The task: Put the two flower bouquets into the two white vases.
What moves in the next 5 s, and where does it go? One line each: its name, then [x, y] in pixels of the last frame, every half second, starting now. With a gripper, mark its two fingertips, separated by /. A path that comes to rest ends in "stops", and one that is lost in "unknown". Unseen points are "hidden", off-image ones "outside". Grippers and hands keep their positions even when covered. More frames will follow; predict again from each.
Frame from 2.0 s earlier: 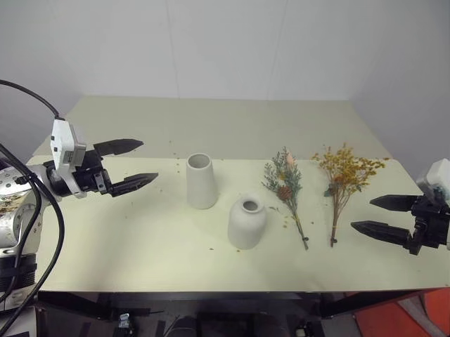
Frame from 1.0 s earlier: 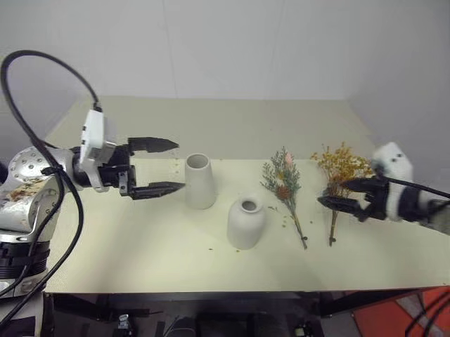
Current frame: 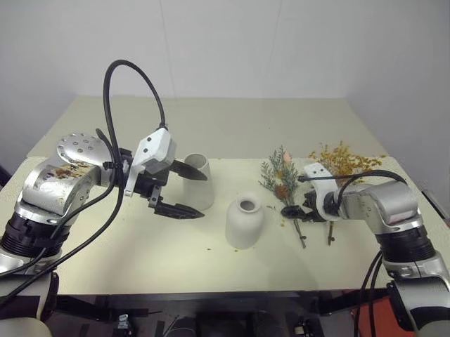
green bouquet with pine cone: [285, 190] [281, 189] [285, 161] [283, 48] [217, 52] [171, 63] [162, 79] [159, 84] [149, 106] [141, 124] [145, 125]
left gripper: [208, 179]/[205, 215] [205, 184]/[204, 220] [202, 173]/[202, 209] [162, 157]/[171, 189] [140, 164]/[152, 191] [126, 167]/[140, 192] [127, 166]/[141, 191] [130, 166]/[145, 191] [130, 166]/[145, 191] [131, 166]/[146, 190] [160, 165]/[170, 195]
right gripper: [301, 204]/[281, 212] [290, 205]/[287, 207] [292, 183]/[290, 185] [270, 81]/[266, 82] [210, 86]/[206, 88] [172, 99]/[168, 100] [172, 122]/[169, 124] [173, 125]/[169, 127] [188, 123]/[175, 133] [202, 122]/[182, 139] [268, 146]/[245, 160]

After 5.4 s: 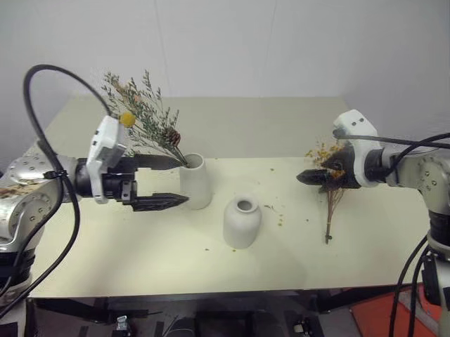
yellow flower bouquet: [339, 183] [339, 183] [339, 183] [325, 180] [351, 117] [378, 55] [355, 75] [318, 96] [299, 108] [288, 127] [278, 160]
left gripper: [184, 164]/[190, 198] [204, 182]/[201, 220] [208, 183]/[203, 222] [208, 185]/[203, 223] [203, 189]/[200, 225] [198, 192]/[197, 227] [197, 191]/[196, 226] [194, 192]/[194, 226] stops
right gripper: [320, 164]/[296, 177] [344, 187]/[321, 202] [340, 198]/[319, 212] [330, 203]/[324, 209] [328, 154]/[325, 157] [329, 100]/[324, 101] [285, 141]/[280, 143] [259, 162]/[255, 165] [249, 170]/[245, 173] [252, 176]/[242, 184] [268, 180]/[245, 200]

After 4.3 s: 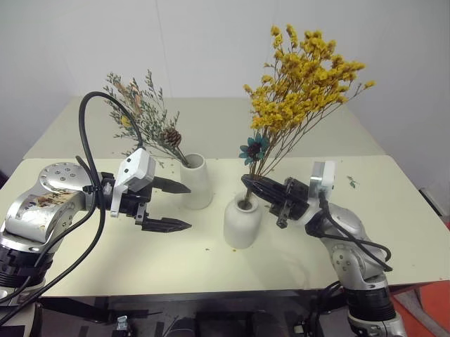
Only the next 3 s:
green bouquet with pine cone: [148, 125] [148, 125] [150, 125] [156, 125] [164, 127] [178, 134] [190, 139]
yellow flower bouquet: [292, 113] [282, 147] [276, 168] stops
left gripper: [191, 192]/[192, 226] [191, 193]/[192, 226] [192, 194]/[193, 226] [180, 193]/[182, 227] [150, 192]/[155, 228] [139, 190]/[145, 225] [131, 187]/[139, 222]
right gripper: [245, 175]/[241, 178] [262, 178]/[244, 194] [284, 179]/[261, 206] [324, 180]/[306, 212] [364, 188]/[347, 219] [371, 190]/[355, 221] [378, 193]/[361, 224]

